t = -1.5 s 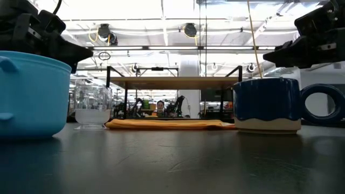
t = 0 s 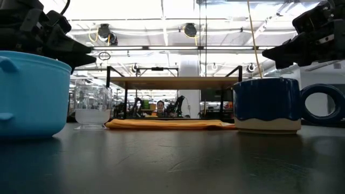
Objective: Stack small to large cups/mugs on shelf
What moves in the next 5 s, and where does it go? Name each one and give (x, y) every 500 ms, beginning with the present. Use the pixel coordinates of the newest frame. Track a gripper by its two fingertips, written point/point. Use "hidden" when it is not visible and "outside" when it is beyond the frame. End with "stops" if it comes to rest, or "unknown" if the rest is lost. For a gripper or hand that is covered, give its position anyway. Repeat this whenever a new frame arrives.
clear glass mug: (93, 107) (93, 107) (93, 107) (93, 107) (93, 107) (93, 107) (93, 107) (93, 107) (93, 107) (94, 96) (101, 73)
left gripper: (91, 50)/(96, 60) (96, 49)/(102, 61) (97, 56)/(103, 67) (93, 74)/(98, 81) (89, 84)/(95, 90) (93, 87)/(97, 92) (92, 95)/(97, 99) (95, 99)/(98, 101) (96, 99)/(98, 99) (96, 88)/(97, 89) (101, 67)/(103, 67)
right gripper: (262, 52)/(263, 54) (262, 54)/(263, 56) (263, 55)/(263, 57) (263, 57)/(263, 59) (263, 58)/(264, 60) (263, 59)/(264, 61) (264, 62)/(264, 64) stops

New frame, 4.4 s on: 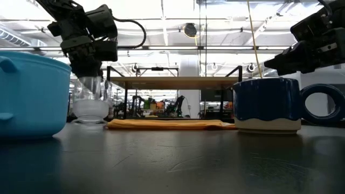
clear glass mug: (92, 100) (102, 77) (94, 56) (98, 50) (100, 47) (101, 54) (105, 45) (114, 31) (122, 34) (130, 42) (135, 44)
left gripper: (94, 93)/(95, 94) (102, 71)/(104, 71) (95, 52)/(97, 52) (96, 47)/(97, 48) (96, 44)/(97, 46) (95, 52)/(96, 53) (98, 44)/(99, 45) (107, 29)/(108, 31) (117, 31)/(118, 32) (127, 37)/(128, 38) (133, 39)/(134, 39)

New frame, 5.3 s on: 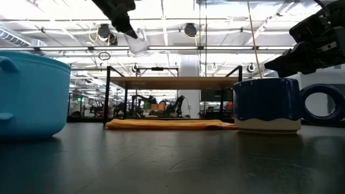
clear glass mug: (137, 43) (138, 48) (135, 53) (136, 55) (136, 66) (137, 66) (138, 66) (140, 66) stops
left gripper: (136, 37)/(137, 38) (136, 41)/(137, 41) (133, 46)/(136, 46) (134, 48)/(138, 49) (135, 59)/(139, 59) (135, 58)/(139, 59) (137, 58)/(142, 61) (137, 57)/(144, 60) (145, 53)/(148, 54) (136, 46)/(142, 49) (130, 32)/(138, 32)

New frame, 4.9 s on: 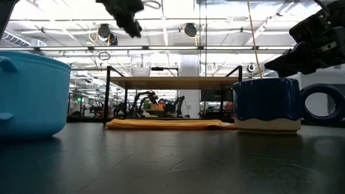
left gripper: (132, 37)/(140, 37) (120, 0)/(125, 0) (124, 16)/(124, 18) (108, 18)/(108, 20) (97, 27)/(96, 29) (94, 41)/(93, 43) (93, 49)/(93, 50) (91, 51)/(90, 53) (88, 53)/(88, 55) (80, 50)/(79, 52) (59, 37)/(63, 39)

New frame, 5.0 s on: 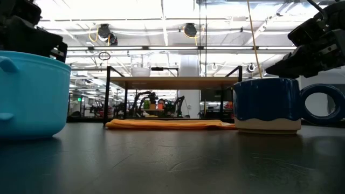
left gripper: (59, 37)/(63, 39) (53, 25)/(57, 27) (46, 24)/(52, 26) (40, 20)/(47, 18) (54, 36)/(60, 33) (55, 43)/(61, 40) (60, 39)/(67, 39) (53, 55)/(59, 51) (37, 70)/(52, 70) (34, 74)/(52, 73) (41, 67)/(50, 67)

